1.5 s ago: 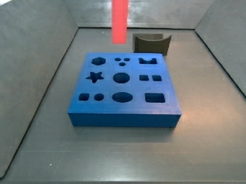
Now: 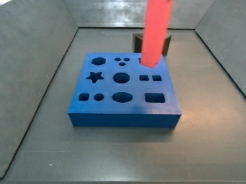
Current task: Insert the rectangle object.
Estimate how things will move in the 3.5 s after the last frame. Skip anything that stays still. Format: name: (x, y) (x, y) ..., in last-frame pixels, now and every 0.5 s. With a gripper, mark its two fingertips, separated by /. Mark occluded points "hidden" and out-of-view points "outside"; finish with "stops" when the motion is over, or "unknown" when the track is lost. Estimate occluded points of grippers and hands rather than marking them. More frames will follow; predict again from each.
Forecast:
red rectangular peg: (156, 26) (155, 34) (156, 43) (160, 52) (162, 63) (163, 74) (160, 85) (158, 89)
gripper: outside (167, 13)/(148, 7) (159, 28)/(148, 19) (164, 44)/(158, 34) (166, 52)/(162, 41) (167, 64)/(164, 53) (162, 79)/(159, 68) (161, 81)/(159, 69)

